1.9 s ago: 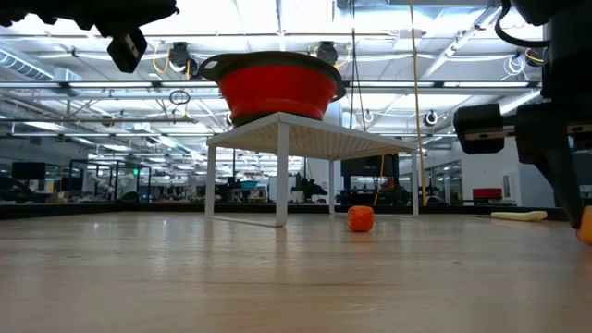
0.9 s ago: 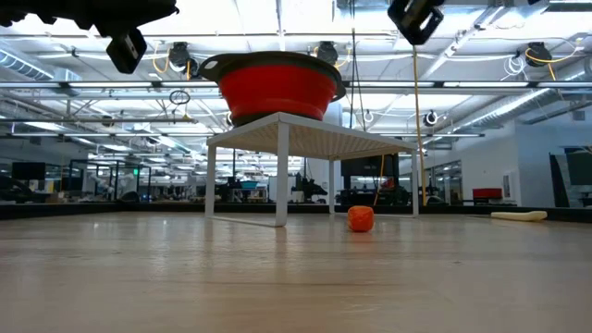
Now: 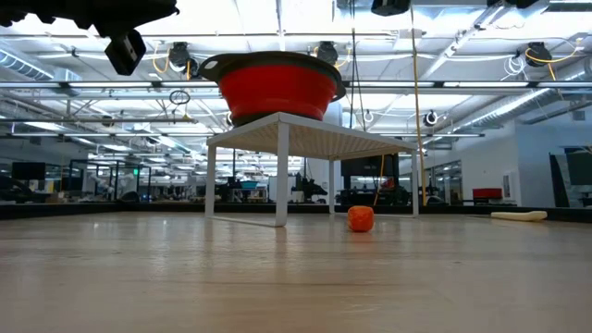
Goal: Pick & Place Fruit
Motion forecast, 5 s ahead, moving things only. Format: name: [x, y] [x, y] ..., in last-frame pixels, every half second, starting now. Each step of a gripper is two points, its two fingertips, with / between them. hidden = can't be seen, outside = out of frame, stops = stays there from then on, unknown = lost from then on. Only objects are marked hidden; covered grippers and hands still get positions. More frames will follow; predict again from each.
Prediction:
robot's left gripper: [176, 2]/outside outside outside outside outside outside outside outside outside outside outside

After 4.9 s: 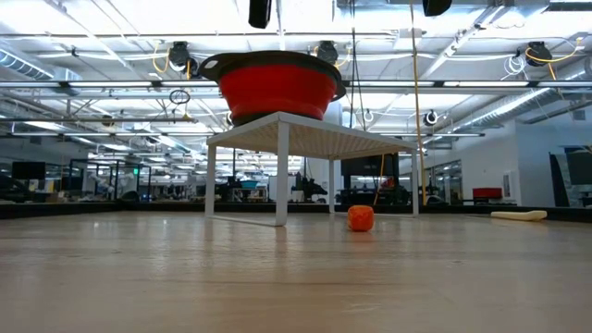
robot's left gripper: outside outside outside outside outside [299, 21]/[304, 10] [266, 61]/[272, 54] [240, 72]/[245, 66] [239, 73]/[244, 67] [247, 65]/[253, 59] [254, 83]/[260, 77]
robot's right gripper: outside outside outside outside outside outside [445, 3]/[445, 3] [484, 6]/[484, 6] [513, 35]/[513, 35] [521, 47]/[521, 47] [521, 46]/[521, 46]

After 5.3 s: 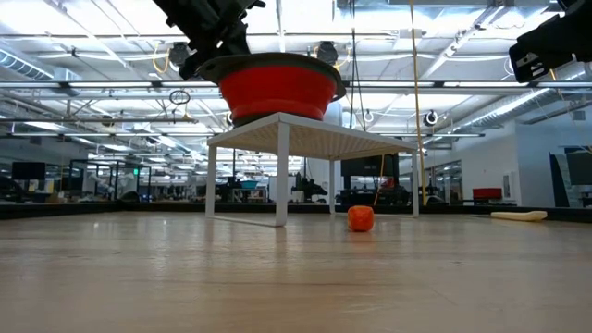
robot's left gripper: [254, 84]/[260, 78] [247, 72]/[261, 58] outside outside outside outside outside outside outside outside outside
robot's right gripper: [521, 46]/[521, 46] [520, 39]/[520, 39] [530, 17]/[530, 17] [543, 35]/[543, 35] [526, 45]/[526, 45] [450, 31]/[450, 31] [399, 61]/[399, 61] [370, 91]/[370, 91] [363, 141]/[363, 141] [360, 172]/[360, 172] [363, 173]/[373, 178]

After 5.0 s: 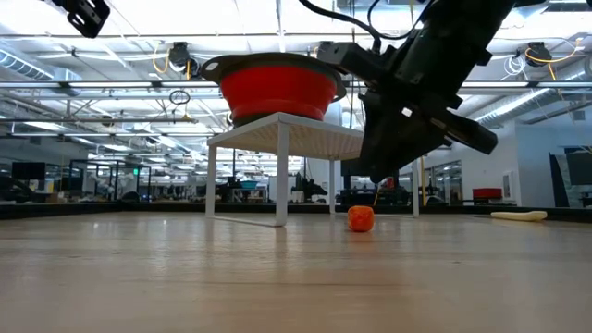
small orange fruit: [361, 218] [361, 218] [361, 218] [361, 219] [360, 219] [363, 219] [372, 213] [383, 205] hidden hidden hidden
robot's right gripper: [363, 173]/[373, 178] [345, 164]/[375, 180] [342, 168]/[372, 182] [343, 210]/[373, 220] [335, 209]/[365, 220] [344, 216]/[374, 227] [357, 224]/[389, 233] [368, 228]/[384, 232] [353, 110]/[363, 122] outside outside

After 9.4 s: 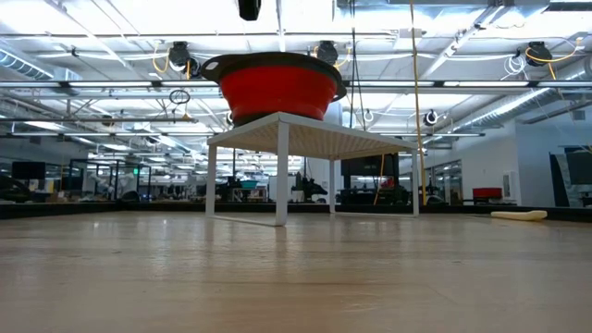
robot's left gripper: outside outside outside outside outside outside outside [304, 39]/[311, 33] [267, 63]/[275, 59] [250, 80]/[259, 76] [252, 84]/[261, 79]

